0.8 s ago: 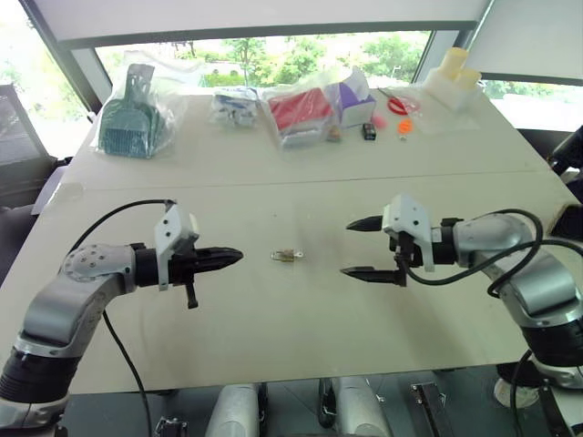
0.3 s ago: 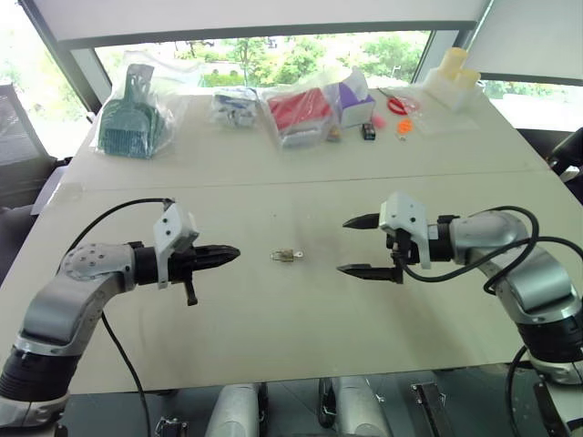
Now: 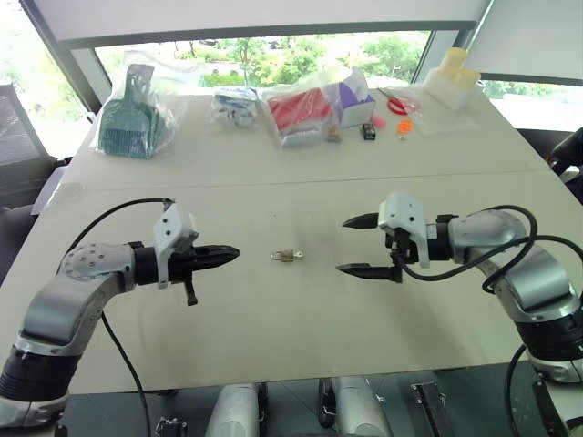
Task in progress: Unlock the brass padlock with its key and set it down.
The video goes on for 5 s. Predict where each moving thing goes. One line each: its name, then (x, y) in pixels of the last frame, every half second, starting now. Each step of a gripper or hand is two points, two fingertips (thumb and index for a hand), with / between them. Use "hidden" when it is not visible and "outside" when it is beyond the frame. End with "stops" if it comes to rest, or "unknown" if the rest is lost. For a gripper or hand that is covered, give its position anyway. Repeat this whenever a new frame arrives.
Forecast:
brass padlock: (283, 256) (283, 256) (283, 256) (284, 254) (280, 242) (279, 232) (279, 225) (281, 224) (281, 224) (279, 221) (277, 218)
small silver key: (298, 255) (298, 255) (298, 255) (298, 253) (294, 241) (294, 231) (294, 225) (296, 224) (297, 224) (295, 221) (294, 218)
smartphone: hidden hidden (549, 141) (542, 147) (537, 151) (536, 152) stops
left gripper: (240, 251)/(240, 254) (253, 237)/(262, 264) (273, 233)/(281, 268) (287, 242)/(290, 263) (284, 236)/(285, 249) (283, 225)/(285, 239) (284, 219)/(286, 233) (287, 217)/(287, 232) (287, 217)/(287, 232) (284, 213)/(285, 229) (282, 211)/(282, 226)
right gripper: (342, 225)/(335, 267) (340, 226)/(333, 268) (345, 230)/(336, 272) (349, 231)/(338, 274) (329, 212)/(318, 256) (307, 196)/(297, 241) (294, 210)/(291, 230) (292, 223)/(292, 226) (288, 207)/(289, 232) (281, 196)/(283, 232) (278, 208)/(281, 224)
hand on the left: outside outside (566, 112)/(553, 164) (546, 128)/(547, 167) (533, 139)/(543, 170) (530, 140)/(541, 170) (528, 140)/(540, 171) (528, 140)/(539, 171) (529, 136)/(539, 170) stops
hand on the right: outside outside (565, 170)/(545, 178) (570, 171)/(541, 179) (574, 172)/(539, 181) (573, 172)/(537, 181) stops

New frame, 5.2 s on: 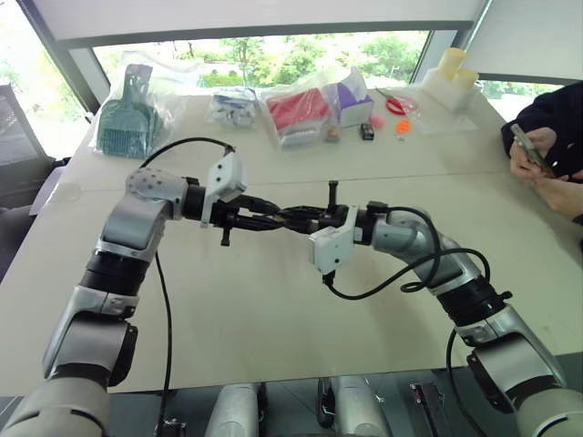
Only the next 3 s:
brass padlock: (275, 218) (271, 218) (270, 218) (271, 217) (271, 216) (285, 225) (295, 234)
left gripper: (281, 210)/(281, 225) (277, 180)/(279, 223) (266, 197)/(267, 205) (265, 206)/(266, 212) (264, 216)/(264, 219) (256, 224)/(256, 227) (252, 230)/(252, 233)
right gripper: (277, 212)/(279, 221) (274, 211)/(276, 220) (274, 211)/(275, 220) (274, 210)/(275, 220) (274, 209)/(275, 219) (286, 216)/(285, 229) (291, 214)/(296, 245)
hand on the left: (527, 136)/(539, 169) (525, 136)/(538, 169) (525, 137)/(538, 170) (526, 138)/(538, 171) (527, 140)/(537, 172) (518, 138)/(534, 170) (534, 146)/(533, 168)
hand on the right: (571, 175)/(533, 179) (570, 175)/(532, 179) (570, 175)/(532, 180) (567, 175)/(533, 179) (563, 176)/(534, 178) (559, 172)/(531, 176) (558, 170)/(530, 175)

